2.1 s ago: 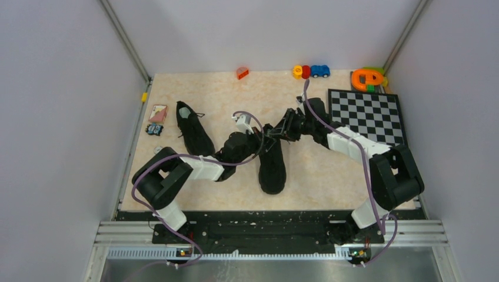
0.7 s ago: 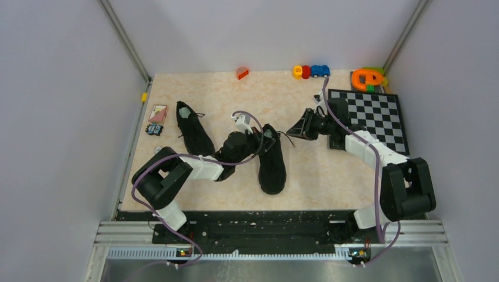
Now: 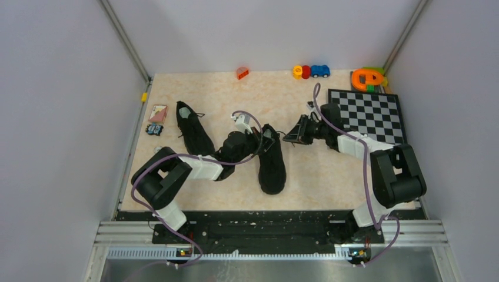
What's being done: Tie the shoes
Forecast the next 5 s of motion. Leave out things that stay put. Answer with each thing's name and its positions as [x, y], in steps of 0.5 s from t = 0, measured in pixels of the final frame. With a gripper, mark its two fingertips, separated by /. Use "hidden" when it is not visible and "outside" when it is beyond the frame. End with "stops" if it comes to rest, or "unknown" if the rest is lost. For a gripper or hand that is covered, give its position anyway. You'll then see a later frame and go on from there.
robot's right gripper: [284, 139]/[285, 139] [282, 136]/[284, 138] [277, 135]/[280, 137] [275, 135]/[276, 136] [275, 134]/[275, 134] [274, 134]/[274, 134] [275, 133]/[275, 133] [278, 133]/[280, 134] [279, 130]/[280, 131] stops

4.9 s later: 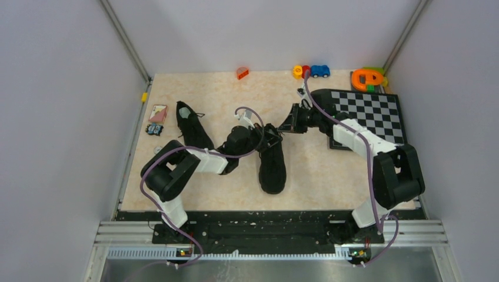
robot's right gripper: [278, 130]/[278, 130] [278, 128]/[278, 128] [278, 127]/[279, 127] [286, 135]/[299, 134] [289, 140]/[291, 142] [287, 138]/[289, 139] stops

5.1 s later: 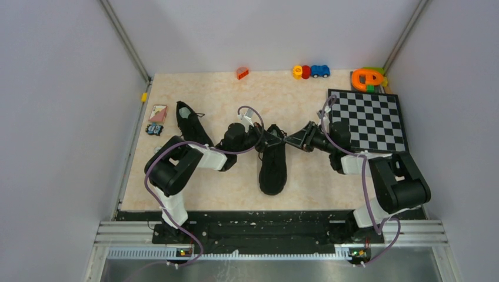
robot's left gripper: [283, 140]/[283, 140] [283, 140]/[283, 140] [282, 141]/[282, 141] [276, 142]/[277, 142] [266, 131]/[268, 131] [266, 126]/[277, 127] [275, 125]/[286, 126] [274, 129]/[286, 131] [273, 128]/[284, 130] [275, 131]/[278, 132] [276, 131]/[276, 131]

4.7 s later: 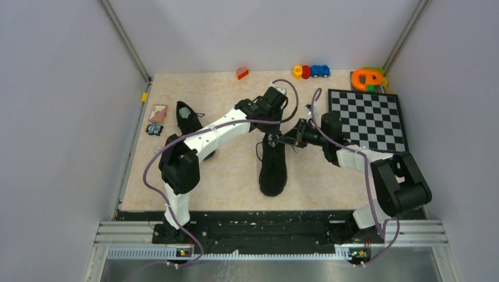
black shoelace: [274, 145] [274, 145] [273, 145] [274, 148] [274, 150] [274, 153] [275, 156] [277, 154] stops
robot's left gripper: [276, 131]/[276, 131] [273, 130]/[273, 130] [262, 136]/[262, 136] [264, 142]/[264, 142] [265, 146]/[265, 146] [260, 156]/[260, 156] [256, 153]/[256, 153] [254, 152]/[254, 152] [257, 158]/[267, 163] [262, 155]/[275, 165] [266, 160]/[271, 163]
robot's right gripper: [278, 140]/[278, 140] [280, 142]/[280, 142] [283, 144]/[283, 144] [287, 148]/[287, 148] [289, 151]/[289, 151] [292, 153]/[292, 153] [295, 154]/[295, 154] [295, 152]/[295, 152] [291, 150]/[298, 150] [290, 144]/[301, 149] [288, 143]/[295, 150]

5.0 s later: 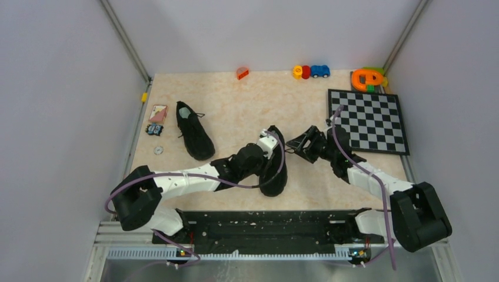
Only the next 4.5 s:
black shoelace: [278, 153] [277, 153] [276, 154] [275, 155] [275, 155] [272, 153] [266, 150] stops
robot's left gripper: [267, 160]/[270, 163] [266, 160]/[266, 160] [254, 152]/[254, 152] [258, 155]/[258, 155] [258, 154]/[258, 154] [257, 154]/[257, 154] [232, 149]/[243, 149] [191, 149]/[212, 145] [162, 142]/[182, 133] [166, 137]/[187, 133]
robot's right gripper: [287, 143]/[294, 150] [289, 148]/[289, 148] [292, 146]/[292, 146] [296, 153]/[296, 153] [297, 153]/[297, 153] [299, 152]/[299, 152] [306, 133]/[315, 135] [329, 132]/[351, 136] [334, 140]/[357, 143] [335, 137]/[357, 139]

